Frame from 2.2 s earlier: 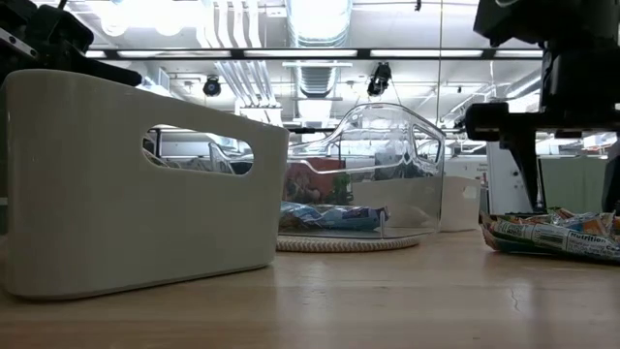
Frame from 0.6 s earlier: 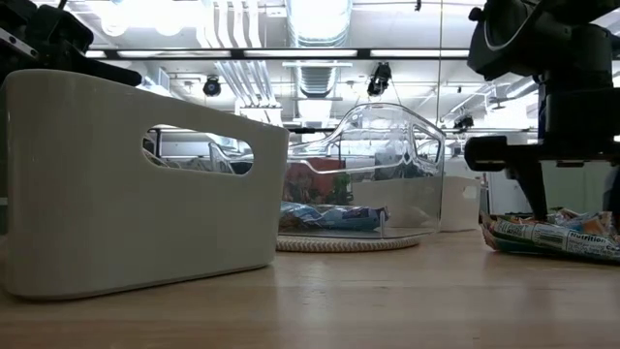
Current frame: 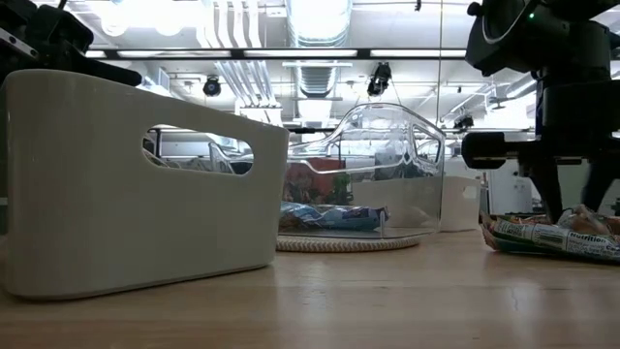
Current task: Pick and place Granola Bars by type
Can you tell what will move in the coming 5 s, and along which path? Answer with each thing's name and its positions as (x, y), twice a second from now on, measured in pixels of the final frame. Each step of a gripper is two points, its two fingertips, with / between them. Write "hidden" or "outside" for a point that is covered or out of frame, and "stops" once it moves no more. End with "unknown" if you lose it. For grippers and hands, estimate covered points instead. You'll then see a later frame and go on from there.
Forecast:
orange and blue granola bar: (583, 223) (535, 155) (487, 94) (437, 62) (415, 72) (419, 104) hidden hidden hidden hidden hidden
right gripper: (560, 231)/(583, 233) (521, 166)/(542, 172) (481, 107)/(499, 116) (436, 72)/(445, 78) (416, 79)/(420, 83) (417, 110)/(422, 113) (418, 138)/(424, 140) (417, 164)/(426, 166) (417, 190)/(428, 192) (411, 193)/(436, 196) (409, 187)/(434, 190)

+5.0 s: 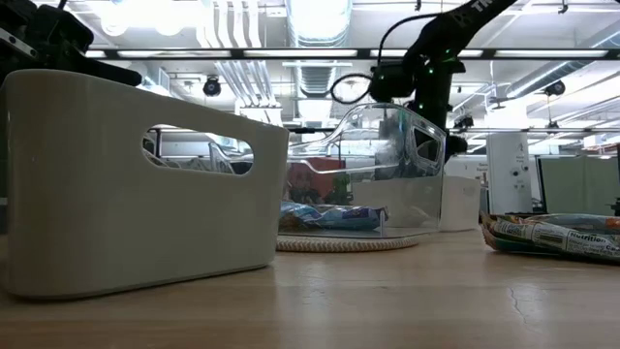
right gripper: (409, 187)/(434, 190) (415, 148)/(432, 151) (420, 106)/(429, 107) (428, 59)/(445, 64) (433, 17)/(465, 31) (426, 0)/(456, 12) outside (544, 15)/(568, 0) (548, 56)/(592, 88) (557, 102)/(597, 152) (558, 147)/(595, 192)

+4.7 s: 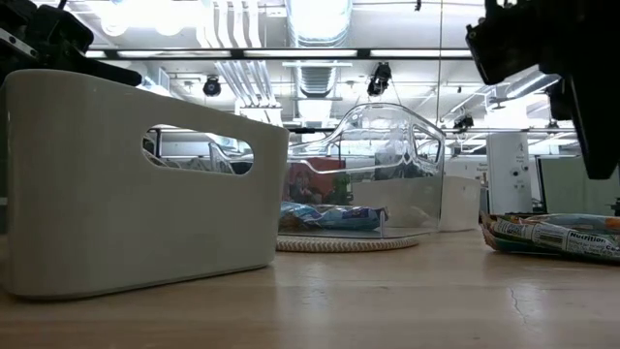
granola bar with nutrition label: (562, 239) (562, 239) (562, 239) (562, 239) (562, 239) (562, 239) (564, 239) (567, 224) (561, 192) (510, 141) (459, 91)
right gripper: (560, 120)/(600, 178) (556, 165)/(592, 201) (556, 192)/(579, 213) (560, 211)/(578, 231) (563, 228)/(579, 248) (567, 242)/(584, 263) (581, 250)/(596, 264) (586, 234)/(600, 245) (581, 199)/(595, 207) (516, 146)/(522, 152) (451, 93)/(449, 98)

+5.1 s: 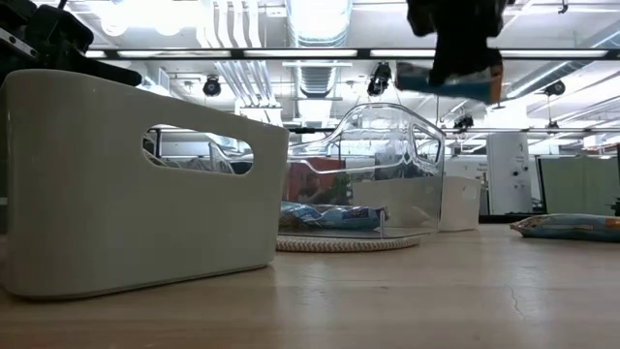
granola bar with nutrition label: (449, 81) (436, 118) (433, 149) hidden hidden hidden hidden hidden hidden hidden hidden
right gripper: (438, 82)/(434, 87) (430, 118)/(426, 122) (427, 151)/(422, 155) (427, 171)/(415, 174) (430, 172)/(412, 173) (445, 137)/(434, 140) (480, 89)/(480, 94) (509, 64)/(525, 68) (534, 69)/(564, 82) (552, 100)/(581, 121) (565, 136)/(589, 162)

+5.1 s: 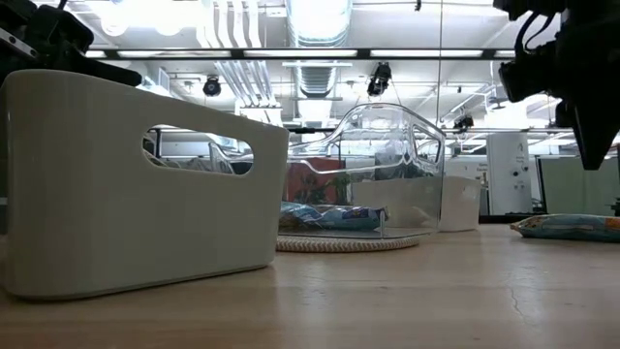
light blue granola bar: (577, 228) (577, 228) (577, 228) (577, 228) (577, 228) (572, 219) (565, 209) (521, 154) (473, 105) (438, 91) (424, 108)
right gripper: (568, 143)/(591, 170) (579, 177)/(601, 199) (583, 211)/(601, 225) (589, 230)/(606, 241) (596, 236)/(607, 243) (590, 227)/(597, 233) (579, 214)/(585, 220) (527, 159)/(529, 165) (475, 110)/(474, 115) (442, 96)/(439, 99) (427, 114)/(424, 117)

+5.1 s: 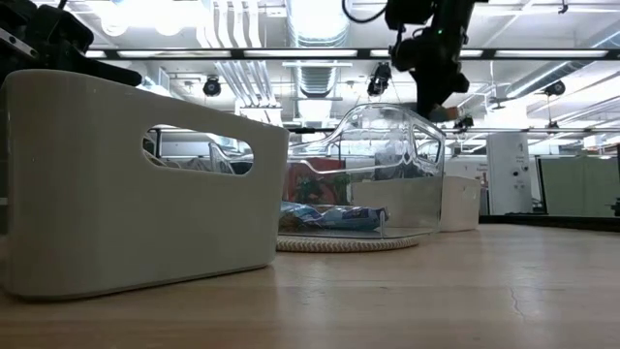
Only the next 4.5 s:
light blue granola bar: (422, 112) (424, 137) (421, 160) (419, 173) (419, 176) hidden hidden hidden hidden hidden
right gripper: (425, 118)/(421, 122) (421, 143)/(417, 146) (418, 166)/(413, 169) (420, 176)/(408, 180) (425, 170)/(408, 173) (428, 150)/(414, 154) (431, 130)/(420, 134) (440, 107)/(435, 111) (460, 80)/(461, 84) (480, 52)/(487, 57)

